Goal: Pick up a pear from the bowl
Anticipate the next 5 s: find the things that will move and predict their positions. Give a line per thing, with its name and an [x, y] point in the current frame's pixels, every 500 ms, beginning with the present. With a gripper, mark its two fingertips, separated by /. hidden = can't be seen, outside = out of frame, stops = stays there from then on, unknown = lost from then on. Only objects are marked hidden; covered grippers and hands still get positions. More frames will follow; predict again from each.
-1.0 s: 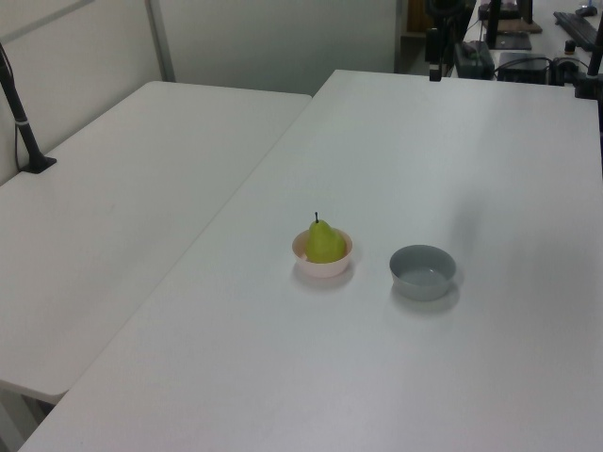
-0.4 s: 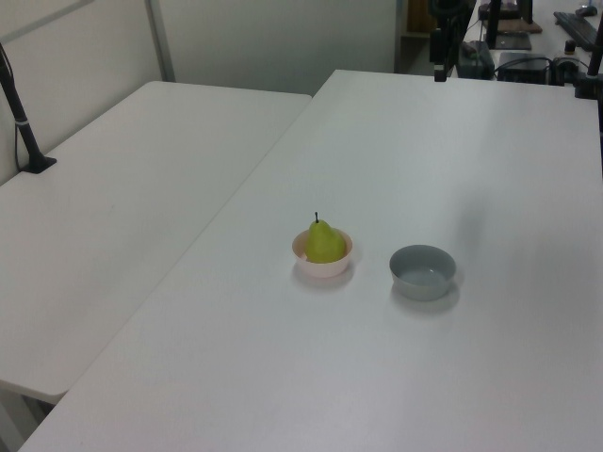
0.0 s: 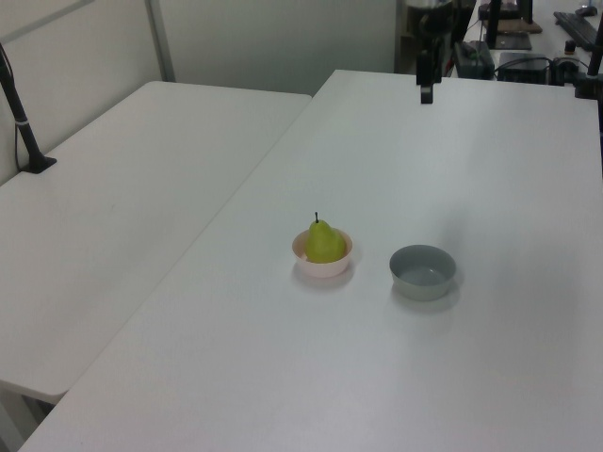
green pear: [325, 244] [325, 244] [325, 244] [325, 244] [323, 244] [314, 215] [344, 149] [394, 128] [418, 146] [419, 169] [423, 178]
gripper: [436, 84]/[428, 102] [375, 137]/[363, 160] [350, 185]/[337, 211] [332, 225]/[320, 255] [328, 235]/[318, 259] [319, 216]/[308, 238] [344, 141]/[332, 158] [402, 118]/[395, 133] [424, 138]/[419, 153] [423, 165]/[419, 182] [424, 166]/[420, 186]

